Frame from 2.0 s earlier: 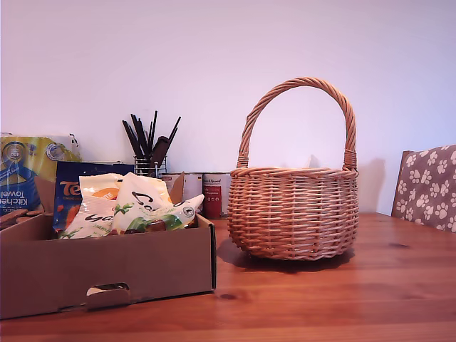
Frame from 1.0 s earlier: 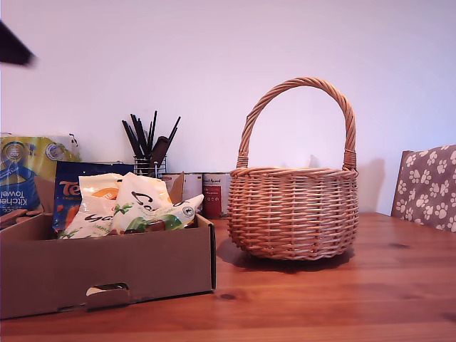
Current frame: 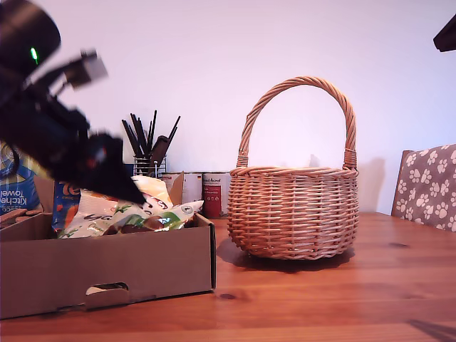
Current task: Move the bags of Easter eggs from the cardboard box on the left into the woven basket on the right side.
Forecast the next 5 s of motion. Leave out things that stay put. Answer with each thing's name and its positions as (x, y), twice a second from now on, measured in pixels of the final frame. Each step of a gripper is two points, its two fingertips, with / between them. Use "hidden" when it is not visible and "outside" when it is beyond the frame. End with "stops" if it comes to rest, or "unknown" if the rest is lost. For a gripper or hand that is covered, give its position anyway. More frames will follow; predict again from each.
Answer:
white and green Galaxy bag: (156, 222) (157, 223) (159, 228) (161, 152) (251, 105) (277, 119) (287, 158) hidden hidden hidden hidden
brown cardboard box: (105, 251) (105, 251) (106, 251) (114, 251) stops
left gripper: (145, 201)/(135, 200) (156, 212)/(146, 209) (162, 237)/(154, 235) (168, 155)/(161, 155) (255, 110)/(247, 110) (279, 122)/(266, 122) (283, 144)/(254, 144) (251, 112)/(242, 113) (150, 137)/(145, 138) (131, 143)/(126, 145) (149, 159)/(144, 160)
right gripper: (434, 40)/(440, 51) (434, 40)/(440, 51) (430, 49)/(436, 60) stops

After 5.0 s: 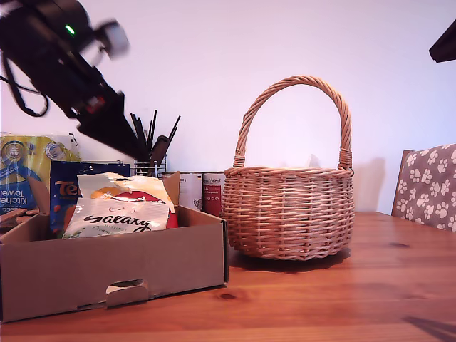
white and green Galaxy bag: (114, 233) (116, 234) (110, 227) (105, 225) (103, 227) (174, 130) (262, 96) (285, 126) (293, 167) (295, 184) (295, 184)
red and cream Maltesers bag: (128, 210) (121, 214) (116, 218) (112, 221) stops
left gripper: (149, 159)/(144, 160) (120, 227)/(117, 219) (110, 233)/(108, 226) (106, 235)/(106, 228) (102, 241)/(103, 234) (177, 130)/(172, 128) (268, 91)/(261, 92) (294, 120)/(278, 123) (304, 161)/(276, 164) (288, 148)/(262, 152) (228, 75)/(223, 78)

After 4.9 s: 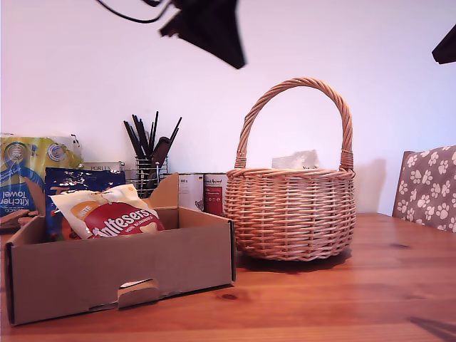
red and cream Maltesers bag: (109, 221) (109, 221) (109, 221) (109, 221) (111, 220) (117, 217) (122, 214) (129, 207) (136, 199) (222, 126) (274, 118)
brown cardboard box: (119, 252) (119, 252) (119, 252) (119, 252) (119, 252) (119, 252) (119, 252) (132, 250) (145, 249) stops
left gripper: (244, 64)/(238, 68) (166, 117)/(161, 119) (73, 162)/(68, 165) (90, 164)/(63, 171) (109, 173)/(74, 181) (129, 193)/(107, 197) (150, 213)/(140, 213) (141, 210)/(133, 210) (133, 207)/(125, 207) (220, 132)/(213, 134) (274, 119)/(265, 123)
right gripper: (432, 53)/(438, 63) (436, 55)/(442, 66) (439, 59)/(445, 70) (436, 68)/(441, 78) (434, 73)/(440, 83) stops

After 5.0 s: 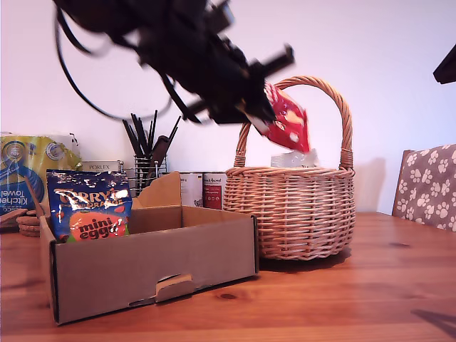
white and green Galaxy bag: (295, 184) (294, 190) (288, 194) stops
red and cream Maltesers bag: (274, 118) (280, 157) (300, 167) (307, 166) stops
blue Terry's mini eggs bag: (90, 214) (90, 214) (90, 214) (90, 214) (90, 214) (90, 214) (90, 214) (90, 214) (90, 214) (96, 203) (96, 217)
left gripper: (274, 119)/(265, 123) (278, 164)/(269, 167) (310, 147)/(290, 154) (292, 108)/(275, 116) (253, 79)/(241, 85) (150, 148)/(145, 148) (124, 133)/(120, 135) (115, 152)/(112, 155) (104, 184)/(85, 184) (122, 181)/(112, 180) (111, 232)/(105, 226)
right gripper: (434, 73)/(440, 83) (434, 73)/(440, 83) (434, 73)/(440, 83) (433, 73)/(439, 83) (431, 72)/(437, 82) (420, 62)/(426, 73) (397, 46)/(403, 58) (388, 51)/(393, 63) stops

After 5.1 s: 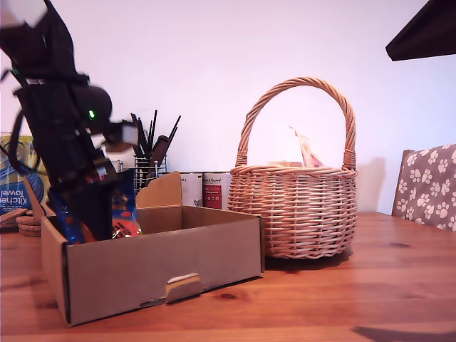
red and cream Maltesers bag: (309, 165) (309, 165) (309, 165) (309, 165) (309, 165) (308, 166) (312, 165) (318, 163) stops
blue Terry's mini eggs bag: (96, 222) (142, 174) (188, 127) (225, 105) (246, 122) (257, 139) (266, 153) (278, 158) stops
left gripper: (107, 246)/(102, 238) (156, 195)/(150, 191) (204, 145)/(197, 144) (242, 121)/(234, 122) (263, 135)/(254, 137) (275, 151)/(259, 154) (291, 157)/(257, 164) (280, 103)/(247, 112) (212, 79)/(201, 82) (97, 74)/(92, 77) outside
right gripper: (386, 48)/(392, 60) (386, 48)/(392, 60) (387, 49)/(392, 61) (387, 50)/(393, 62) (389, 51)/(394, 63) (389, 51)/(395, 63) (389, 51)/(395, 63) (389, 51)/(395, 63) (398, 51)/(403, 61) outside outside

